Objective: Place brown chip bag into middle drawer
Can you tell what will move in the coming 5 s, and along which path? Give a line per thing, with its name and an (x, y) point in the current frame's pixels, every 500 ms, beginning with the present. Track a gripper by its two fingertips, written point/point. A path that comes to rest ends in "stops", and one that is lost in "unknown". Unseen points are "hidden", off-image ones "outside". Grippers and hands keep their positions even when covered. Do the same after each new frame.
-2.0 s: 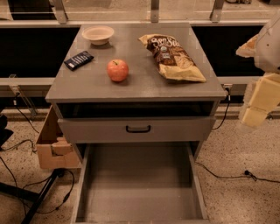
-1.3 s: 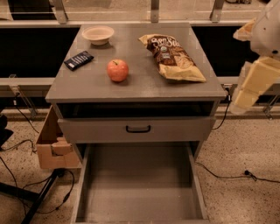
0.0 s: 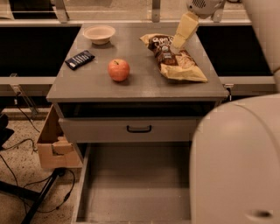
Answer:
brown chip bag: (173, 59) (173, 59) (174, 57) (175, 55) (176, 53) (200, 36) (229, 27) (258, 31) (256, 39) (237, 64) (213, 119)
robot gripper with yellow fingers: (174, 51)/(202, 16) (156, 57)/(188, 32) (155, 57)/(181, 39) (164, 53)/(179, 42) (172, 50)/(177, 45) (196, 31)/(202, 27) (227, 21)/(231, 17) (262, 23)/(266, 18) (263, 28)/(267, 22) (243, 53)/(247, 47) (214, 113)/(217, 107)

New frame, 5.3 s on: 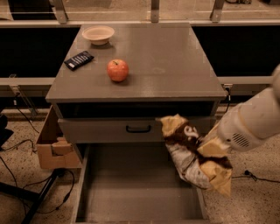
brown chip bag: (197, 156) (198, 159) (182, 167) (158, 175) (130, 181) (124, 183) (121, 183) (118, 195) (117, 199) stops
robot gripper with yellow fingers: (195, 153)/(198, 148) (196, 157)/(199, 152) (181, 167)/(184, 162) (158, 178)/(160, 173) (132, 185)/(134, 180) (125, 187)/(127, 182) (122, 187)/(124, 182) (120, 196)/(125, 175) (122, 207)/(129, 161) (126, 210)/(132, 156) (136, 205)/(141, 144)

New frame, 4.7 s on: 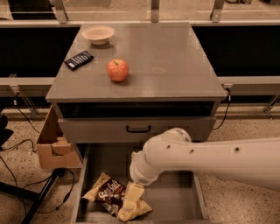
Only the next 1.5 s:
robot gripper with yellow fingers: (127, 211)/(133, 154) (147, 195)/(149, 133) (173, 170)/(162, 106) (188, 156)/(166, 90)

